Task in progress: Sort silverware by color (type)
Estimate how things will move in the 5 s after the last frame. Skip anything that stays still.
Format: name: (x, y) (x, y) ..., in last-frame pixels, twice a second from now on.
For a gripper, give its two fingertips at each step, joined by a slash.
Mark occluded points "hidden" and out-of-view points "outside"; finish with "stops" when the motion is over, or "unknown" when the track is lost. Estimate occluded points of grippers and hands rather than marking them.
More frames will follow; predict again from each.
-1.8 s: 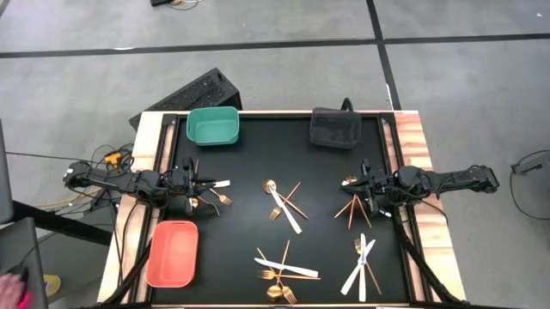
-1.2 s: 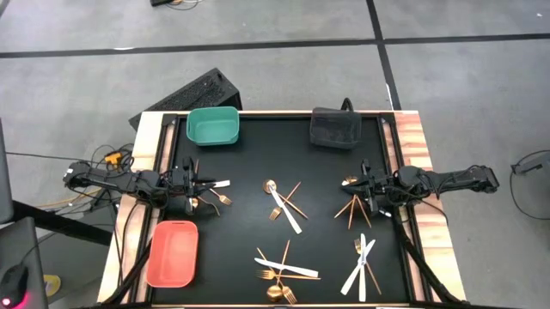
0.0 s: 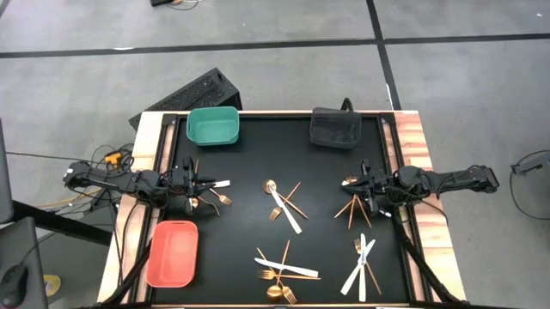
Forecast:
left gripper: (216, 180)/(216, 185) (213, 171)/(213, 175) (209, 158)/(211, 162) (208, 150)/(210, 154) (206, 139)/(209, 144) (207, 139)/(210, 144) (208, 140)/(211, 144) (209, 140)/(212, 144) (216, 149)/(218, 153) stops
right gripper: (341, 185)/(341, 189) (342, 182)/(342, 185) (345, 173)/(345, 176) (345, 153)/(344, 158) (336, 154)/(339, 166) (339, 156)/(341, 169) (342, 158)/(342, 172) (345, 160)/(344, 175) (350, 184)/(345, 197) (357, 189)/(352, 201) (357, 194)/(355, 198)

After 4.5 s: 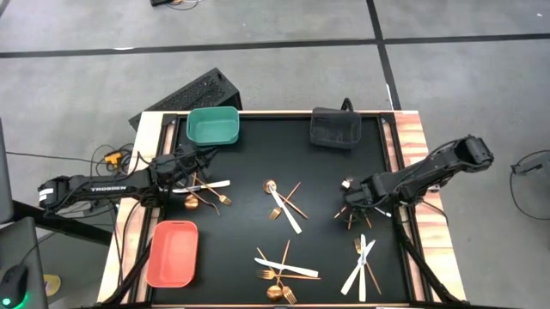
silver table knife: (366, 198) (365, 200) (354, 183) (341, 142) (336, 128) stops
copper spoon: (284, 198) (284, 198) (284, 198) (284, 198) (284, 198) (284, 198) (284, 198) (284, 198) (284, 198) (286, 200) (288, 165)
left gripper: (216, 148)/(218, 152) (217, 148)/(220, 152) (217, 149)/(220, 153) (217, 150)/(220, 155) (217, 150)/(219, 154) (221, 159)/(223, 164) (233, 169)/(234, 175) (245, 170)/(247, 178) (251, 167)/(254, 176) (253, 167)/(256, 176) (258, 163)/(260, 172)
right gripper: (357, 189)/(352, 201) (357, 194)/(355, 198) (348, 177)/(346, 181) (336, 137)/(334, 141) (333, 123)/(329, 129) (329, 139)/(324, 149) (316, 166)/(313, 175) (303, 185)/(300, 195) (298, 197)/(293, 209) (298, 203)/(295, 209) (301, 173)/(298, 177)

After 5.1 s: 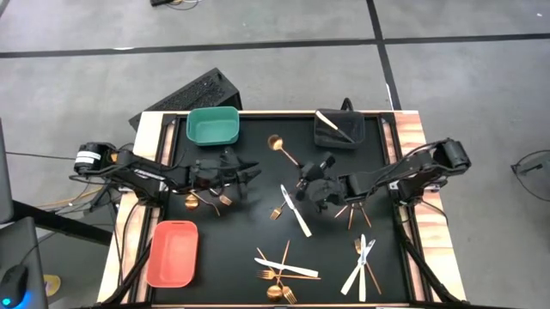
copper spoon: (289, 156) (278, 158) (267, 154) (223, 127) (211, 123) (209, 123) (209, 125) stops
left gripper: (259, 162)/(261, 171) (272, 156)/(276, 167) (267, 150)/(270, 155) (221, 126)/(225, 128) (208, 123)/(211, 125) (209, 124)/(211, 127) (209, 128)/(212, 135) (211, 142)/(213, 154) (212, 188)/(211, 202) (213, 191)/(209, 204) (212, 193)/(209, 201)
right gripper: (302, 166)/(299, 169) (289, 164)/(286, 168) (290, 161)/(283, 167) (300, 163)/(290, 170) (301, 163)/(291, 171) (301, 160)/(291, 168) (307, 169)/(301, 180) (307, 180)/(302, 193) (299, 183)/(294, 197) stops

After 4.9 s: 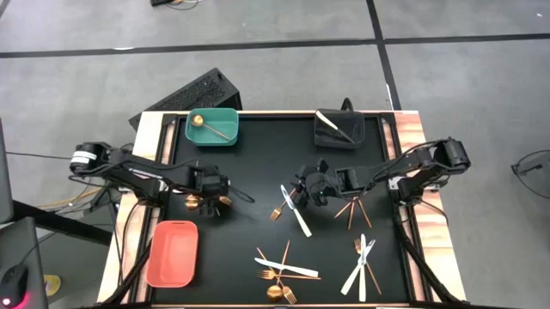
copper fork: (200, 197) (200, 197) hidden hidden hidden (202, 198) (202, 198) (202, 198) (203, 197) (210, 186) (227, 205)
left gripper: (211, 194)/(209, 203) (212, 188)/(211, 194) (208, 203)/(207, 208) (202, 218)/(200, 224) (195, 225)/(192, 230) (197, 223)/(192, 229) (198, 216)/(194, 224) stops
right gripper: (297, 183)/(292, 197) (297, 183)/(292, 197) (297, 184)/(293, 197) (294, 184)/(290, 197) (283, 180)/(279, 192) (258, 186)/(255, 196) (228, 196)/(226, 207) (216, 203)/(214, 215) (217, 204)/(216, 209) (217, 201)/(216, 205) (245, 204)/(244, 208)

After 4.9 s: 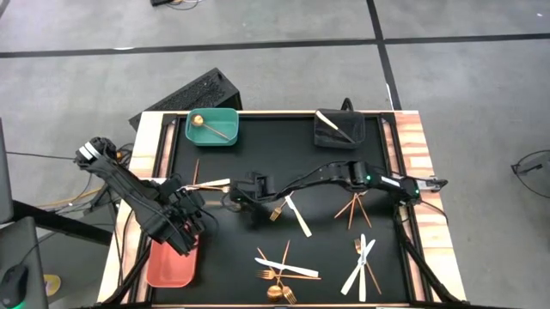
copper fork: (223, 203) (243, 217) (240, 219) (236, 220) (234, 215) (256, 192) (256, 193) (260, 204) (262, 209) (262, 208) (227, 221)
left gripper: (198, 215)/(193, 224) (203, 221)/(198, 229) (211, 221)/(206, 230) (218, 221)/(214, 232) (218, 218)/(215, 226) (221, 211)/(224, 224) (241, 207)/(243, 221) (255, 206)/(256, 218) (263, 208)/(263, 213) (261, 206)/(261, 210) (227, 217)/(226, 220)
right gripper: (242, 203)/(240, 208) (260, 205)/(261, 209) (256, 208)/(257, 212) (252, 211)/(253, 215) (250, 212)/(251, 215) (264, 191)/(264, 195) (262, 194)/(262, 197) (262, 203)/(262, 207) (263, 207)/(263, 211) (262, 201)/(262, 209) (262, 190)/(261, 200)

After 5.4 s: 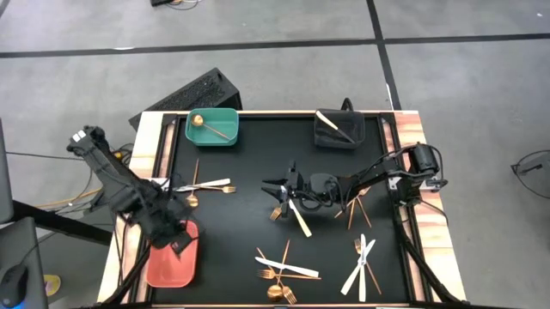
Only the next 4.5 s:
copper fork: (181, 239) (172, 250) (174, 254) stops
left gripper: (183, 232)/(180, 235) (175, 241)/(171, 243) (181, 238)/(173, 241) (202, 210)/(200, 217) (219, 185)/(224, 195) (223, 174)/(229, 181) (223, 171)/(228, 179) (223, 173)/(224, 185) (221, 177)/(220, 191) (216, 183)/(213, 195)
right gripper: (262, 180)/(261, 189) (262, 181)/(261, 189) (264, 187)/(263, 196) (285, 183)/(284, 194) (319, 186)/(317, 199) (324, 193)/(320, 207) (315, 187)/(312, 201) (310, 177)/(307, 190) (306, 170)/(302, 183) (302, 169)/(299, 182)

